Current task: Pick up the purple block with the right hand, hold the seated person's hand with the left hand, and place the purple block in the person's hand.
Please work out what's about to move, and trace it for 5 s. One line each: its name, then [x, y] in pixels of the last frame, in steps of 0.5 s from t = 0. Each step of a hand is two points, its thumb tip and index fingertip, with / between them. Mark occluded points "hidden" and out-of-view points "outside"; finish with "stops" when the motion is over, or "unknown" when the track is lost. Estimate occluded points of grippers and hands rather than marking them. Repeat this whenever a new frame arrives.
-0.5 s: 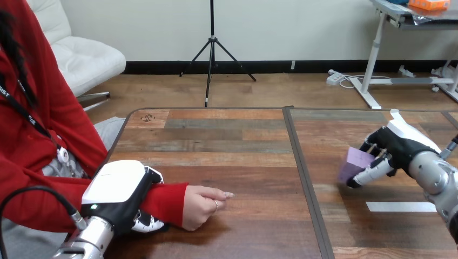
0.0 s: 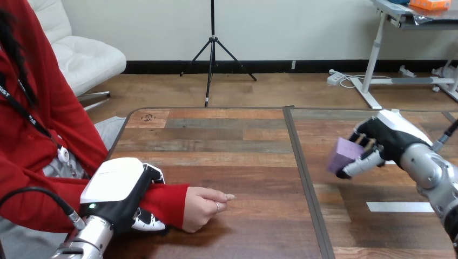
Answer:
purple block: [345, 157] [335, 154] [325, 150] [318, 150] [313, 151] [308, 153] [295, 141] [282, 130] [268, 118] [263, 111] [258, 105]
left robot hand: [166, 230]/[161, 185] [168, 226]/[163, 183] [171, 221]/[165, 181] [176, 216]/[169, 176] [182, 209]/[174, 169] [189, 202]/[180, 162] [196, 187]/[187, 147] [203, 172]/[194, 132] [210, 157]/[201, 117] [211, 153]/[202, 111] [212, 148]/[202, 106]
right robot hand: [339, 175]/[348, 144] [329, 171]/[338, 140] [319, 167]/[328, 137] [313, 167]/[321, 136] [308, 168]/[316, 137] [303, 169]/[312, 139] [289, 159]/[298, 126] [276, 148]/[283, 113] [263, 138]/[269, 99] [259, 133]/[261, 94] [255, 127]/[253, 89]
human hand: [234, 197]/[226, 205] [235, 193]/[228, 202] [237, 188]/[230, 199] [240, 177]/[242, 197] [244, 162]/[260, 197] [248, 146]/[278, 196] [256, 129]/[284, 183] [263, 111]/[291, 171] [270, 94]/[298, 158] [270, 89]/[297, 152] [269, 84]/[296, 147]

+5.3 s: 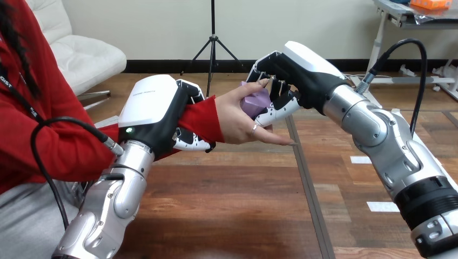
purple block: [255, 101] [256, 102] [256, 102] [254, 103] [251, 104] [248, 104] [241, 128] [218, 159] [193, 177] [183, 182] [181, 183]
left robot hand: [213, 146]/[203, 103] [213, 146]/[203, 104] [213, 147]/[204, 104] [224, 144]/[213, 99] [236, 142]/[222, 93] [248, 140]/[230, 87] [250, 135]/[230, 89] [250, 129]/[230, 90] [246, 125]/[227, 93] [237, 126]/[222, 100] [217, 128]/[217, 114]
right robot hand: [253, 124]/[248, 86] [253, 124]/[249, 87] [254, 125]/[250, 87] [251, 121]/[252, 90] [247, 117]/[255, 92] [244, 113]/[257, 94] [246, 104]/[253, 103] [249, 97]/[253, 107] [256, 97]/[257, 109] [267, 100]/[264, 112] [286, 106]/[272, 112]
human hand: [269, 81]/[296, 143] [270, 82]/[296, 145] [270, 82]/[296, 146] [266, 80]/[293, 142] [261, 78]/[291, 139] [257, 77]/[289, 135] [245, 106]/[278, 151] [221, 148]/[248, 168] [202, 170]/[213, 179] [192, 174]/[202, 182] [189, 176]/[199, 182]

